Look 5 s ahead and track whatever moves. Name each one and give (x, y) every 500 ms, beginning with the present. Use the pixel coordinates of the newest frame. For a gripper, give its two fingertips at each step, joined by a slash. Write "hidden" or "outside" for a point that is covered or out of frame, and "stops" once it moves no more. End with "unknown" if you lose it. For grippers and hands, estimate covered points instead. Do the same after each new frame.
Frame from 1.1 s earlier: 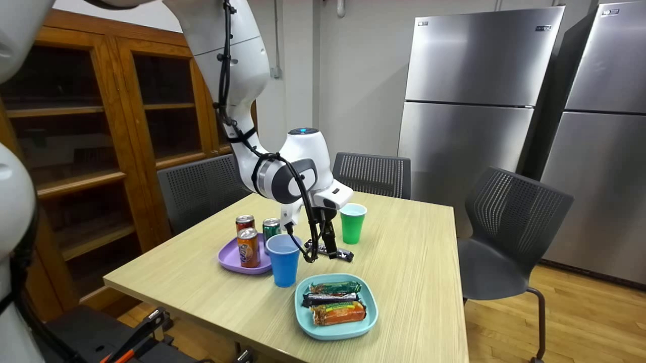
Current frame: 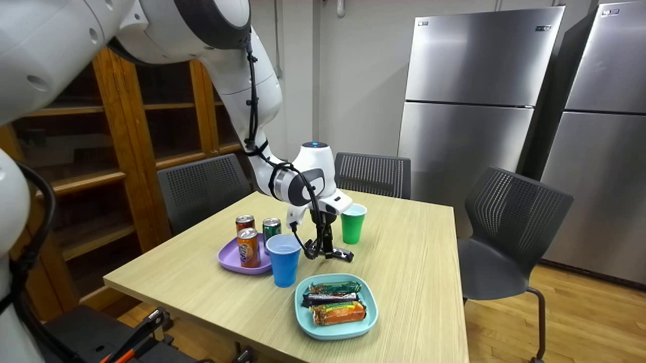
black wrapped snack bar: (329, 251) (329, 251) (329, 251) (329, 247) (329, 244) (329, 241) (334, 254) (339, 268) (342, 280) (341, 292) (339, 300)
gripper: (330, 257)/(326, 240) (330, 256)/(327, 239) (330, 255)/(328, 239) (330, 255)/(328, 243) (330, 251)/(329, 247) (330, 246)/(329, 242) (333, 254)/(333, 249) (340, 272)/(339, 266) (346, 293)/(344, 287) (347, 304)/(344, 298) (343, 306)/(339, 299)

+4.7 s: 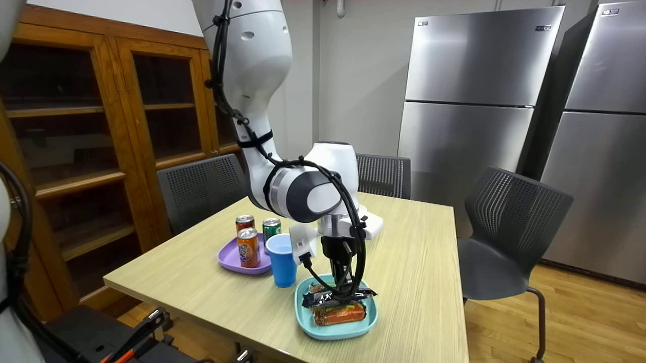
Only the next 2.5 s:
gripper: (345, 305)/(342, 299) (344, 307)/(338, 296) (347, 306)/(334, 283) (347, 281)/(333, 259) (340, 257)/(322, 237) (322, 247)/(300, 230)

